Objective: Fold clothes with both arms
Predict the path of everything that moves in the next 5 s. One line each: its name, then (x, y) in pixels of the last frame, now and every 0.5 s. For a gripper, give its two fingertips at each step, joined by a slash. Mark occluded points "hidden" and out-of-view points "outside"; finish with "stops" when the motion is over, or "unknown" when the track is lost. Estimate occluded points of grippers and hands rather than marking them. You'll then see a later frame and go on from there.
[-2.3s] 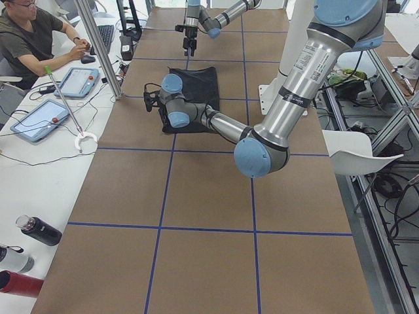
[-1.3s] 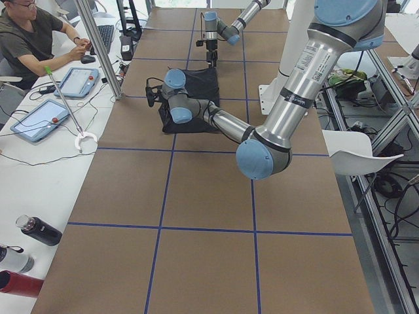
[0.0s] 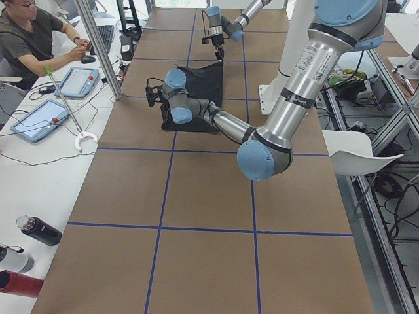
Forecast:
black garment: (193, 97) (204, 97) (214, 97) (224, 96) (224, 96) (224, 96) (224, 96) (224, 96) (223, 96) (219, 96) (215, 97)
robot's left gripper: (167, 114)/(164, 98) (169, 110)/(166, 94) (170, 110)/(167, 94) (184, 112)/(180, 96) (205, 120)/(201, 106) (210, 131)/(206, 117) (213, 134)/(209, 120) (215, 133)/(210, 120) (214, 131)/(211, 122) (212, 125)/(212, 125) (201, 125)/(200, 124)
robot's right gripper: (221, 66)/(222, 66) (251, 64)/(251, 64) (266, 63)/(267, 63) (245, 60)/(248, 60) (224, 53)/(228, 54) (220, 51)/(225, 53) stops

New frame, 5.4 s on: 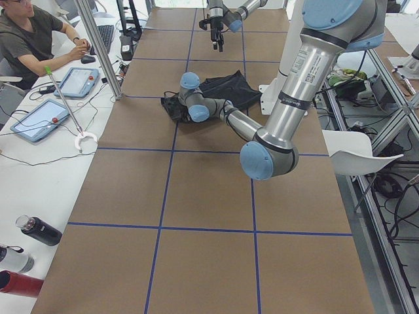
black garment: (213, 97) (204, 100) (197, 101) (192, 102) stops
robot's left gripper: (185, 119)/(185, 119) (166, 112)/(165, 111) (151, 108)/(151, 107) (148, 109)/(146, 102) (150, 110)/(146, 94) (161, 111)/(158, 95) (166, 113)/(164, 97) stops
robot's right gripper: (218, 49)/(223, 52) (214, 46)/(219, 49) (211, 45)/(217, 48) (211, 45)/(214, 48) (210, 48)/(211, 50) (212, 60)/(211, 59) (219, 75)/(217, 70) (227, 83)/(223, 75) (231, 85)/(227, 76) stops

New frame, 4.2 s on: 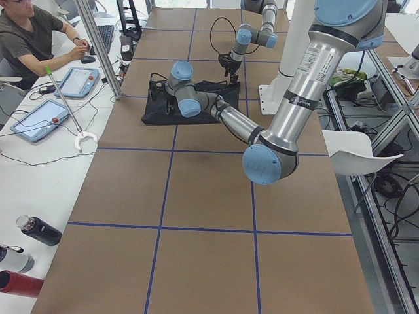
robot's right gripper: (232, 85)/(228, 77) (233, 86)/(228, 77) (232, 86)/(228, 77) (232, 85)/(227, 76) (231, 85)/(226, 76) (228, 83)/(224, 74) (225, 79)/(221, 70) (225, 79)/(221, 70) (230, 83)/(225, 75) stops

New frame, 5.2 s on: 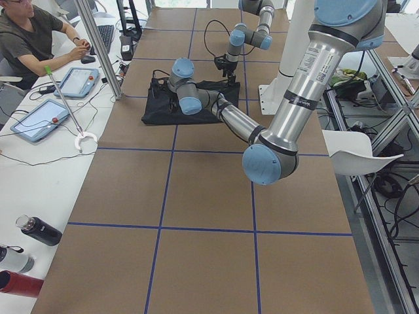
robot's right gripper: (231, 86)/(226, 77) (231, 86)/(226, 77) (230, 86)/(226, 77) (228, 84)/(223, 75) (225, 83)/(221, 74) (225, 83)/(220, 74) (224, 85)/(219, 76) (222, 85)/(218, 76) (220, 82)/(216, 73) (217, 78)/(214, 69) (212, 78)/(208, 70)

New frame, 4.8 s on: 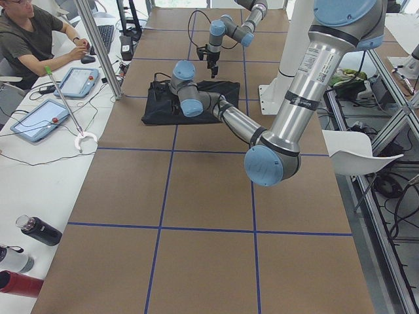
robot's left gripper: (173, 112)/(171, 96) (173, 112)/(171, 96) (173, 112)/(171, 96) (173, 112)/(171, 96) (174, 112)/(172, 96) (174, 112)/(172, 95) (174, 110)/(172, 94) (175, 108)/(172, 91) (175, 106)/(173, 89) (176, 100)/(174, 83) (177, 95)/(176, 78)
robot's right gripper: (215, 77)/(211, 68) (206, 82)/(203, 73) (202, 86)/(198, 77) (202, 88)/(199, 78) (202, 88)/(199, 79) (202, 87)/(199, 78) (197, 79)/(194, 70) (190, 71)/(187, 62) (182, 74)/(179, 65) (180, 80)/(177, 71) (181, 82)/(178, 73)

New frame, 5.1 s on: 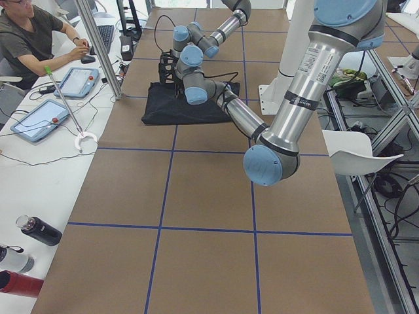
robot's left gripper: (177, 95)/(176, 77) (180, 89)/(179, 71) (181, 87)/(180, 69) (181, 86)/(180, 68) (181, 86)/(181, 68) (190, 82)/(188, 64) (213, 86)/(208, 70) (234, 100)/(228, 85) (237, 112)/(230, 99) (241, 117)/(235, 104) (245, 118)/(239, 105)
robot's right gripper: (182, 83)/(179, 74) (185, 85)/(182, 76) (187, 86)/(183, 77) (184, 84)/(181, 75) (181, 81)/(179, 72) (184, 69)/(183, 63) (198, 57)/(198, 52) (210, 54)/(211, 50) (214, 56)/(216, 53) stops

